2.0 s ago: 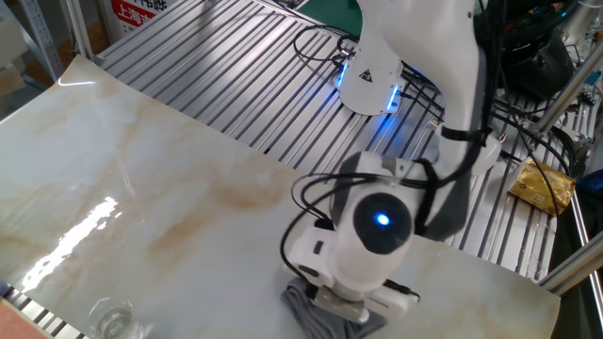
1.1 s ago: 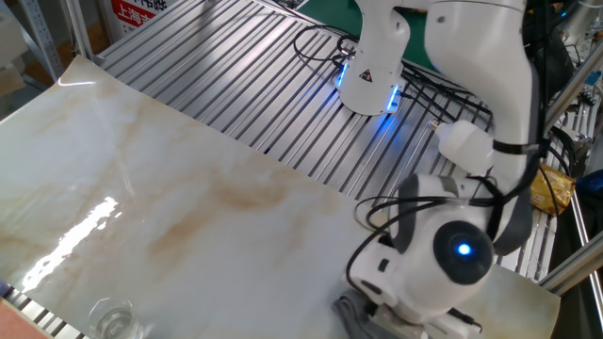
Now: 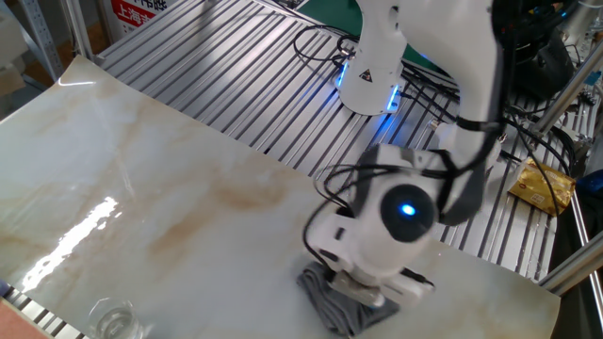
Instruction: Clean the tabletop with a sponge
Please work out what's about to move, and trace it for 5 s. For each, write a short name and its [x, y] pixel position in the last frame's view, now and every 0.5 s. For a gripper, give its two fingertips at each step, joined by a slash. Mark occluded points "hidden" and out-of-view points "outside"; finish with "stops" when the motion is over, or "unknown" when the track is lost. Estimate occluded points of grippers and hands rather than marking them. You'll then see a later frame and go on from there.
gray cloth: [347, 296] [328, 287] [325, 287] [336, 293] [360, 302] [377, 303] [380, 293] [368, 281] [355, 275] [348, 280] [348, 295]
gripper: [341, 283]/[350, 288] [323, 273]/[332, 276] [318, 268]/[327, 272] [336, 282]/[345, 286] [362, 292]/[371, 297] [373, 294]/[382, 299] [377, 281]/[386, 285] [367, 262]/[376, 266] [345, 264]/[354, 268] [341, 267]/[350, 271] [347, 285]/[356, 289]

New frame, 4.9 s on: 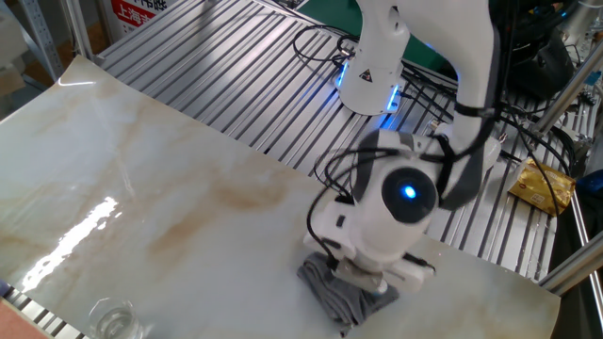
gray cloth: [347, 289] [353, 318] [362, 323] [375, 320] [388, 317] [387, 305] [375, 287] [350, 276] [327, 287] [336, 308] [358, 324]
gripper: [345, 280]/[354, 284] [349, 307]/[358, 311] [351, 308]/[360, 312] [371, 321]/[381, 326] [383, 316]/[392, 321] [394, 293]/[403, 298] [372, 273]/[381, 278] [349, 263]/[358, 267] [324, 270]/[333, 274] [328, 292]/[337, 296] [349, 311]/[359, 316]

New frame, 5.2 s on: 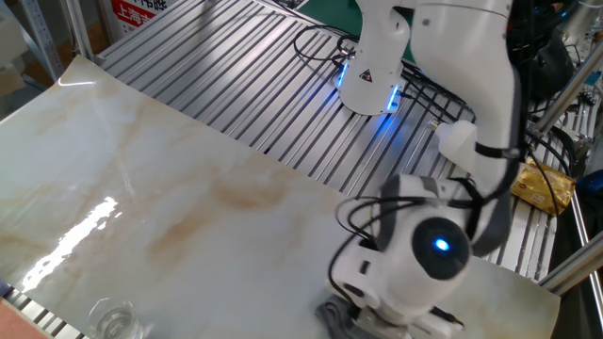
gray cloth: [367, 331] [379, 334] [385, 333] [370, 327] [343, 312] [321, 299] [299, 285] [297, 283] [290, 283] [277, 281] [275, 279]
gripper: [365, 321]/[375, 326] [382, 323]/[391, 329] [382, 322]/[391, 328] [362, 313]/[371, 318] [333, 296]/[343, 300] [309, 281]/[319, 285] [294, 270]/[303, 275] [293, 270]/[302, 274] [285, 268]/[294, 271] [274, 265]/[283, 269] [271, 265]/[280, 268]

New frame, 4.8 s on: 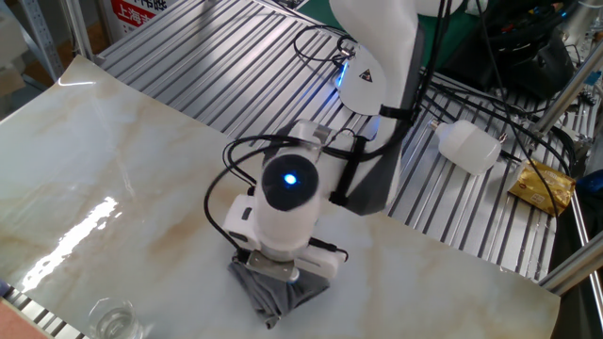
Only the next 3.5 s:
gray cloth: [277, 281] [271, 276] [266, 268] [261, 261] stops
gripper: [273, 266]/[283, 269] [266, 261]/[276, 265] [264, 252]/[273, 255] [258, 245]/[267, 249] stops

